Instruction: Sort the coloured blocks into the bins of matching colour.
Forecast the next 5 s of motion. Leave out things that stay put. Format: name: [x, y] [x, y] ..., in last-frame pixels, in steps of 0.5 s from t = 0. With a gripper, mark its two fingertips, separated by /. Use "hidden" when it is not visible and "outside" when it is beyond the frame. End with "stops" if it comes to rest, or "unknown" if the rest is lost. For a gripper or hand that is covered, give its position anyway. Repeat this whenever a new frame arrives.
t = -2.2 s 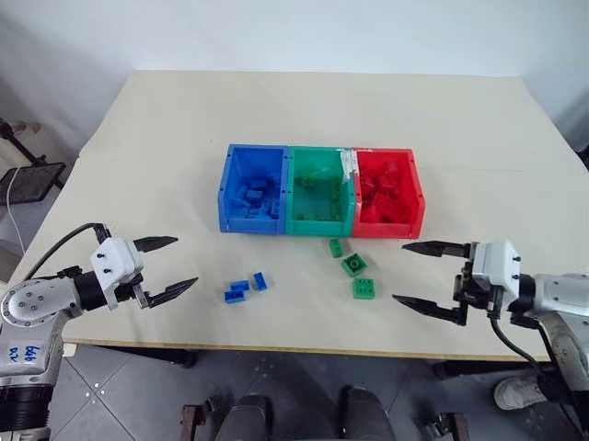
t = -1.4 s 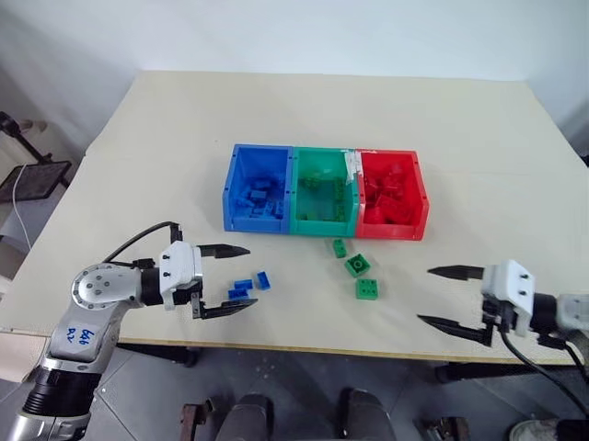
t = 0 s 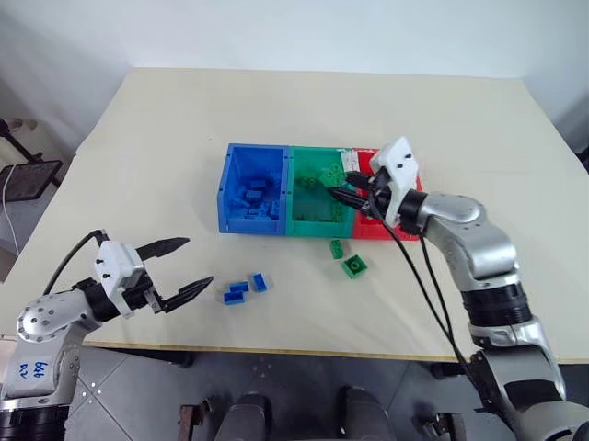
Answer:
green square brick: [332, 176] [324, 186] [319, 188] [320, 189] [320, 189] [315, 188] stops
green square brick: [354, 266] [353, 266] [353, 266] [353, 266] [349, 257] [333, 219] [314, 190] [303, 207] stops
small green brick: [337, 249] [335, 248] [335, 248] [336, 249] [336, 249] [332, 248] [332, 248] [335, 248] [336, 248] [336, 249] [323, 237]
left gripper: [190, 240]/[214, 277] [215, 241]/[231, 285] [244, 245]/[253, 293] [246, 248]/[254, 294] [237, 246]/[248, 293] [220, 241]/[239, 283] [209, 240]/[231, 279] [222, 241]/[239, 282] [236, 244]/[248, 289] [219, 247]/[236, 289] [212, 244]/[232, 285]
right gripper: [342, 175]/[327, 189] [381, 216]/[364, 247] [414, 257]/[396, 297] [386, 261]/[366, 291] [353, 248]/[332, 267] [341, 202]/[322, 220] [356, 174]/[336, 198] [418, 229]/[394, 265] [418, 264]/[392, 296] [343, 246]/[319, 267] [330, 235]/[313, 247]

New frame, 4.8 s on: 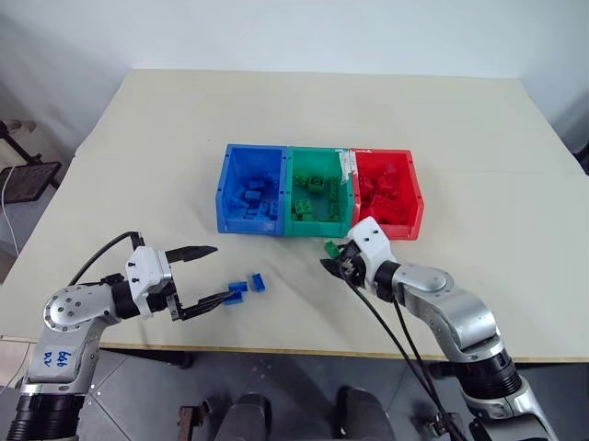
small green brick: [332, 249] [309, 219] [311, 198] [310, 200] [319, 201] [322, 201] [324, 201] [321, 201] [315, 200] [318, 200] [321, 200]
small blue brick: [258, 282] [254, 283] [253, 284] [253, 283] [260, 282] [262, 281] [262, 245] [263, 192] [267, 190] [270, 191] [274, 191]
left gripper: [218, 249]/[235, 292] [203, 236]/[227, 275] [193, 236]/[219, 271] [174, 246]/[197, 284] [242, 251]/[255, 290] [264, 264]/[273, 293] [258, 236]/[267, 254] [246, 175]/[267, 194] [218, 184]/[245, 214] [166, 254]/[176, 296] [217, 280]/[227, 319]
right gripper: [338, 246]/[319, 260] [319, 218]/[305, 227] [324, 169]/[301, 191] [361, 241]/[354, 285] [381, 261]/[373, 309] [384, 260]/[371, 308] [396, 242]/[375, 287] [416, 211]/[383, 251] [403, 212]/[376, 257] [363, 241]/[355, 292] [360, 257]/[354, 308]

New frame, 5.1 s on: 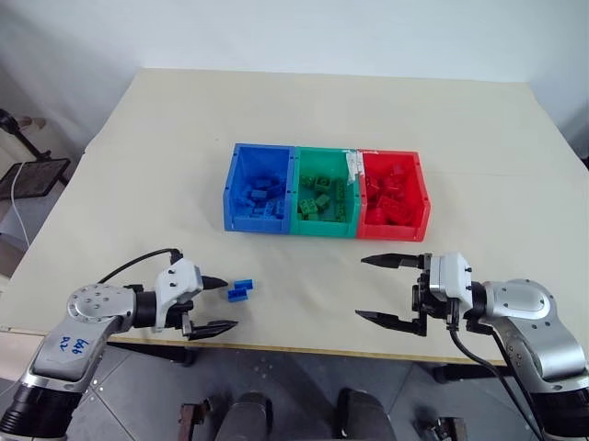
small blue brick: [237, 295] [238, 294] [239, 286] [238, 280] [239, 286] [242, 288] [256, 242] [266, 186] [262, 197] stops
small blue brick: [243, 285] [247, 288] [248, 278] [247, 273] [247, 277] [247, 277] [248, 276] [244, 277] stops
left gripper: [228, 284]/[238, 322] [237, 288]/[244, 303] [238, 277]/[244, 294] [238, 270]/[244, 295] [238, 276]/[243, 306] [237, 288]/[239, 297] [248, 242]/[254, 252] [248, 177]/[262, 196] [233, 187]/[255, 219] [241, 224]/[255, 256] [249, 261]/[255, 292]
right gripper: [360, 260]/[354, 311] [359, 259]/[352, 310] [372, 265]/[360, 315] [379, 264]/[365, 312] [376, 265]/[362, 312] [371, 264]/[357, 312] [396, 247]/[373, 291] [417, 226]/[385, 265] [392, 233]/[365, 275] [377, 247]/[357, 289] [362, 260]/[349, 303]

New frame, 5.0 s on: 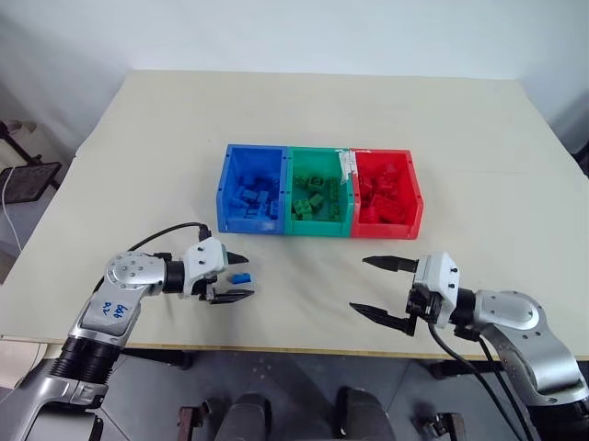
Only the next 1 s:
small blue brick: [240, 278] [249, 238] [259, 189]
left gripper: [249, 261]/[255, 292] [253, 229]/[260, 248] [257, 182]/[267, 195]
right gripper: [362, 260]/[349, 303] [382, 243]/[360, 284] [406, 217]/[372, 256]

